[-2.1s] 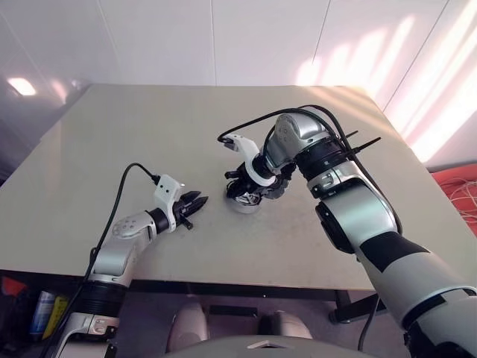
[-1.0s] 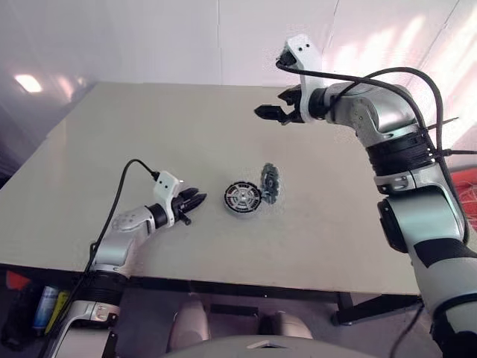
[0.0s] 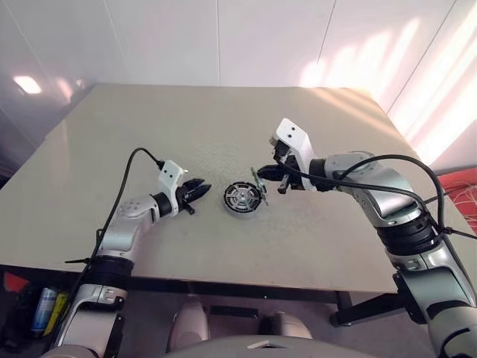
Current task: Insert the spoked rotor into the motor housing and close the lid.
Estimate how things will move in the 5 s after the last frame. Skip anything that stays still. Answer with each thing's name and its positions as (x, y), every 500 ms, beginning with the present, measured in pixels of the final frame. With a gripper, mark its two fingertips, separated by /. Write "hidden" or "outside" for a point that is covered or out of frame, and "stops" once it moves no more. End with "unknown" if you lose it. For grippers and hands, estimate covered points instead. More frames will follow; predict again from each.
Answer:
gray motor lid: (259, 186) (247, 194) (241, 197) (241, 197) (241, 197) (241, 196) (240, 196) (241, 194) (243, 194) stops
left gripper: (204, 180)/(211, 185) (196, 174)/(203, 178) (186, 163)/(194, 169) (191, 163)/(198, 168) (195, 165)/(201, 170) (194, 166)/(201, 171) (191, 164)/(199, 170) stops
right gripper: (256, 173)/(259, 171) (232, 181)/(235, 177) (233, 188)/(236, 185) (236, 172)/(240, 169) (234, 189)/(244, 171) (233, 202)/(243, 181) (231, 202)/(241, 183) (233, 198)/(242, 180) (235, 198)/(243, 179) stops

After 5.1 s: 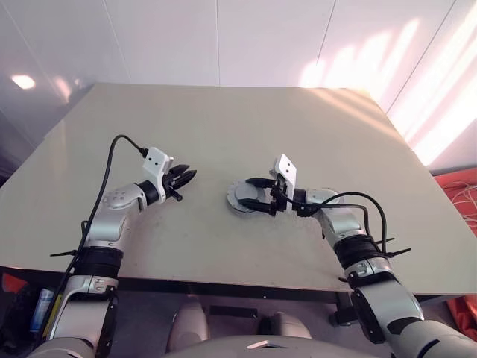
round gray motor housing: (245, 200) (245, 200) (245, 200) (246, 201) (247, 202) (247, 202) (248, 202) (251, 206) stops
gray motor lid: (246, 195) (246, 195) (246, 196) (246, 196) (247, 198) (247, 198) (248, 197) (251, 201) stops
left gripper: (189, 166)/(197, 171) (189, 166)/(197, 171) (199, 167)/(206, 171) (240, 176)/(244, 178) (245, 190)/(245, 193) (241, 190)/(240, 193) (235, 189)/(233, 192) (241, 191)/(240, 194) stops
right gripper: (238, 201)/(245, 181) (238, 201)/(245, 181) (238, 202)/(245, 181) (238, 203)/(245, 182) (238, 205)/(246, 183) (244, 200)/(255, 176) (259, 174)/(272, 149) (263, 157)/(279, 134) (273, 154)/(289, 143) (284, 190)/(288, 192) (256, 202)/(263, 206)

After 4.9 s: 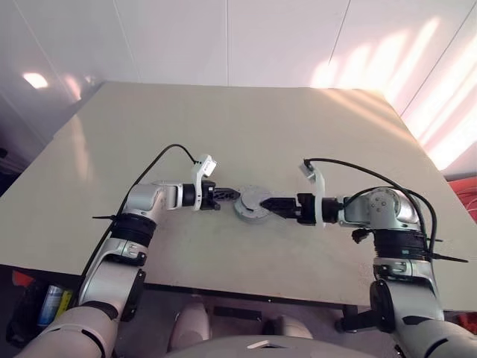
round gray motor housing: (253, 205) (251, 202) (250, 200) (250, 194) (248, 167) (243, 152) (235, 152) (226, 155) (226, 157) (226, 157) (239, 151)
gray motor lid: (253, 201) (251, 198) (250, 197) (250, 190) (248, 163) (243, 147) (235, 148) (226, 151) (226, 153) (226, 153) (239, 147)
left gripper: (241, 194)/(238, 196) (238, 193)/(236, 195) (236, 192)/(235, 194) (232, 185)/(230, 187) (216, 159)/(214, 162) (213, 153)/(212, 161) (222, 146)/(222, 166) (228, 144)/(226, 167) (230, 145)/(226, 164) (228, 146)/(225, 163) (224, 144)/(224, 163)
right gripper: (259, 204)/(266, 207) (243, 195)/(252, 201) (247, 191)/(253, 199) (247, 184)/(254, 193) (249, 156)/(253, 169) (245, 139)/(248, 154) (237, 139)/(241, 155) (228, 142)/(233, 158) (228, 144)/(233, 160) (228, 144)/(233, 160) (240, 139)/(244, 154)

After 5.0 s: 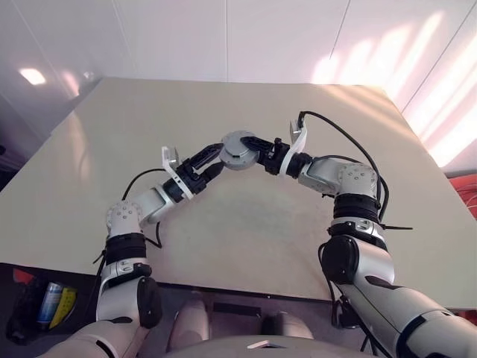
round gray motor housing: (239, 151) (237, 152) (235, 152) (231, 153) (232, 154) (219, 156) (167, 153) (151, 166) (147, 166) (144, 166) (123, 175)
gray motor lid: (239, 147) (237, 148) (235, 148) (231, 149) (232, 150) (219, 151) (167, 149) (151, 163) (147, 163) (144, 163) (122, 172)
left gripper: (224, 144)/(224, 163) (220, 138)/(222, 160) (224, 141)/(225, 163) (231, 147)/(229, 168) (227, 144)/(224, 162) (214, 146)/(213, 162) (161, 144)/(162, 160) (144, 156)/(147, 172) (138, 149)/(141, 172) (130, 148)/(135, 173) (104, 160)/(114, 181)
right gripper: (240, 139)/(244, 154) (238, 139)/(243, 154) (235, 140)/(240, 155) (231, 140)/(237, 156) (232, 138)/(238, 154) (237, 128)/(246, 148) (248, 128)/(257, 145) (246, 132)/(255, 148) (245, 134)/(255, 150) (243, 138)/(253, 153) (243, 139)/(253, 155)

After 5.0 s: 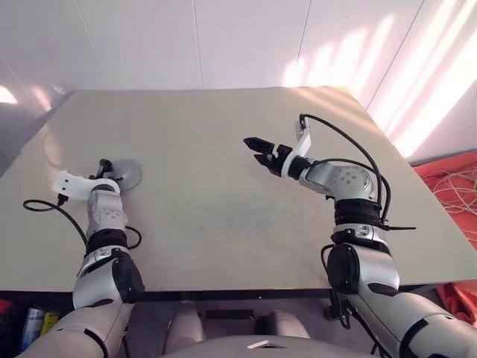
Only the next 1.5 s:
round gray motor housing: (123, 175) (145, 163) (142, 165) (142, 166)
gray motor lid: (122, 172) (145, 160) (141, 162) (141, 163)
left gripper: (104, 160)/(114, 181) (110, 122)/(114, 137) (208, 151)/(226, 165) (219, 167)/(236, 185)
right gripper: (243, 139)/(253, 155) (240, 142)/(250, 154) (273, 163)/(287, 153) (290, 185)/(304, 167)

